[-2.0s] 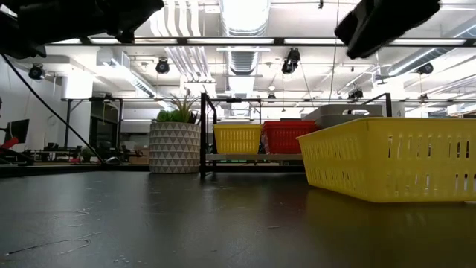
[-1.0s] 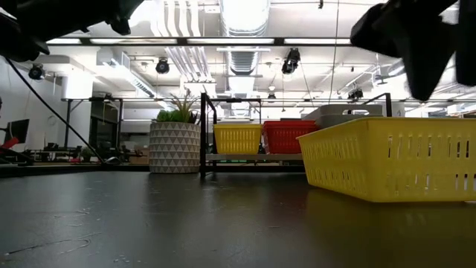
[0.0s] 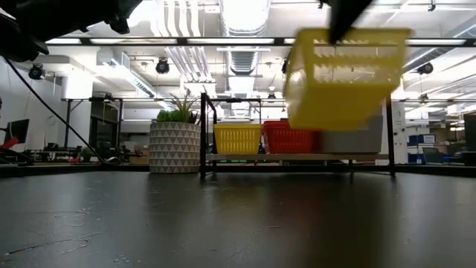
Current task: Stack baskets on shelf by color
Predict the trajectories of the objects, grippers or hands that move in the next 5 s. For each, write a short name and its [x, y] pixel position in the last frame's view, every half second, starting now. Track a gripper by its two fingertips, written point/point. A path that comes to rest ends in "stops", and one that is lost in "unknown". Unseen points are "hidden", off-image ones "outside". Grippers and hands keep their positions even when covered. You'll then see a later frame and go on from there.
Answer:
yellow slotted basket: [344, 77] [283, 62] [263, 79] [246, 102] [241, 114] [239, 127] [238, 136] stops
left gripper: [150, 0]/[147, 0] [152, 0]/[149, 0] [152, 0]/[149, 0] [153, 0]/[150, 0] [154, 0]/[151, 0] [156, 0]/[153, 0] [155, 0]/[152, 0] [153, 0]/[150, 0] [163, 10]/[161, 9] [147, 36]/[148, 30] [73, 61]/[79, 52]
right gripper: [332, 43]/[337, 39] [267, 36]/[271, 33] [250, 61]/[254, 58] [234, 92]/[237, 89] [229, 106]/[232, 103] [228, 105]/[232, 102] [228, 94]/[233, 93] [235, 75]/[239, 77] [251, 61]/[253, 66] [265, 61]/[267, 66] [268, 69]/[270, 75]

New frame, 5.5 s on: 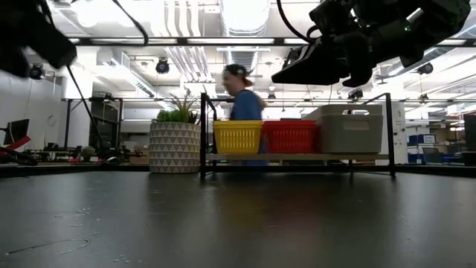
gray plastic bin: hidden [57, 149] [61, 149] [62, 149] [62, 149] [62, 149] [88, 148] [107, 148] [107, 148] [100, 148] [122, 149]
left gripper: [0, 86]/[11, 74] [106, 94]/[115, 92] [26, 75]/[27, 72] [25, 76]/[31, 75] [123, 111]/[128, 110] [135, 95]/[140, 93] [147, 75]/[153, 73] [170, 48]/[174, 46] [187, 21]/[188, 17] [184, 27]/[183, 23] [183, 32]/[183, 28]
right gripper: [271, 77]/[274, 83] [271, 77]/[274, 83] [271, 77]/[274, 83] [273, 81]/[275, 87] [274, 83]/[277, 89] [274, 83]/[277, 89] [274, 83]/[277, 89] [266, 77]/[270, 82] [238, 79]/[250, 84] [200, 106]/[219, 116] [193, 128]/[205, 138]

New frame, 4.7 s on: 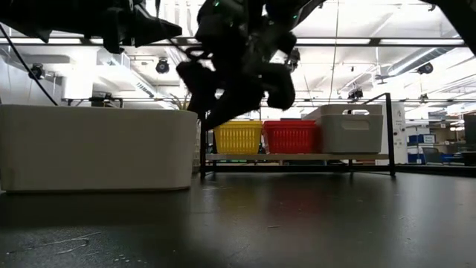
gray plastic bin: [96, 148] [140, 149] [170, 137] [215, 74] [281, 34] [311, 64] [337, 80] [340, 90] [339, 93] [341, 95] [343, 97]
left gripper: [181, 33]/[181, 28] [184, 32]/[184, 28] [182, 22]/[181, 18] stops
right gripper: [187, 116]/[205, 130] [198, 136]/[205, 144] [203, 112]/[209, 116] [237, 22]/[244, 28] [280, 4]/[283, 7] [309, 40]/[311, 43] [333, 60]/[336, 64] [337, 74]/[340, 77] [339, 79]/[342, 82] [341, 81]/[345, 84] [344, 82]/[348, 85]

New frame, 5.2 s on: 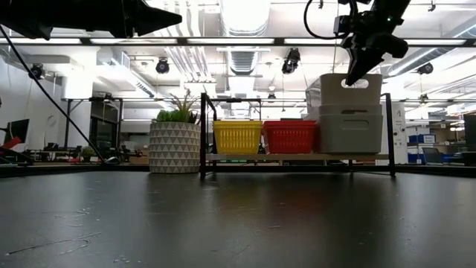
gray plastic bin: [344, 98] [344, 98] [341, 94] [341, 96] [342, 100] [344, 103] [344, 103] [344, 103] [344, 103] [340, 96] [336, 90]
right gripper: [345, 83]/[349, 86] [345, 83]/[349, 86] [339, 71]/[344, 74] [329, 63]/[333, 66] [318, 64]/[321, 66] [310, 83]/[313, 85] [309, 80]/[313, 82] [317, 61]/[321, 63] [348, 63]/[352, 65] [337, 71]/[341, 74] [324, 78]/[328, 81]

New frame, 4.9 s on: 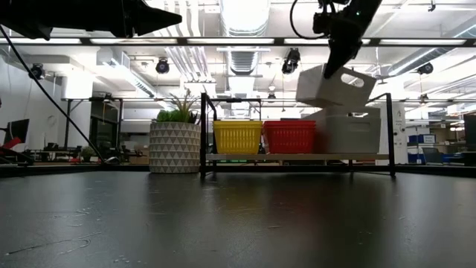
gray plastic bin: [335, 89] [337, 97] [339, 105] [341, 113] [339, 117] stops
left gripper: [181, 21]/[181, 16] [181, 22]/[181, 17] [181, 23]/[181, 18] [181, 24]/[181, 19] [181, 24]/[181, 19] [181, 24]/[181, 19] [181, 26]/[181, 20] [159, 23]/[158, 18] [143, 28]/[142, 23] [131, 36]/[129, 31] [131, 35]/[130, 29]
right gripper: [324, 76]/[328, 79] [324, 85]/[328, 87] [324, 93]/[328, 96] [324, 102]/[327, 104] [315, 102]/[318, 103] [309, 85]/[316, 89] [265, 76]/[269, 80] [237, 84]/[239, 88] [266, 73]/[268, 77] [309, 56]/[310, 60] [338, 53]/[339, 58]

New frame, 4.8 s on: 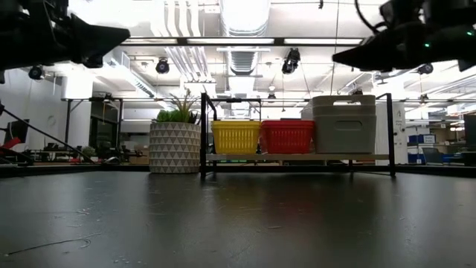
left gripper: [129, 35]/[129, 30] [132, 34]/[131, 29] [186, 31]/[185, 25] [245, 65]/[249, 62] [250, 102]/[253, 99] [253, 121]/[256, 119] [254, 122]/[258, 121] [249, 112]/[253, 110] [245, 102]/[248, 99] [189, 59]/[192, 54] [147, 68]/[147, 63]
right gripper: [332, 56]/[333, 61] [347, 50]/[348, 54] [338, 36]/[339, 41] [338, 35]/[340, 40] [338, 35]/[340, 40] [339, 35]/[340, 41] [339, 37]/[341, 42] [340, 37]/[341, 42] [341, 37]/[342, 42] [347, 40]/[349, 46] [353, 48]/[355, 53]

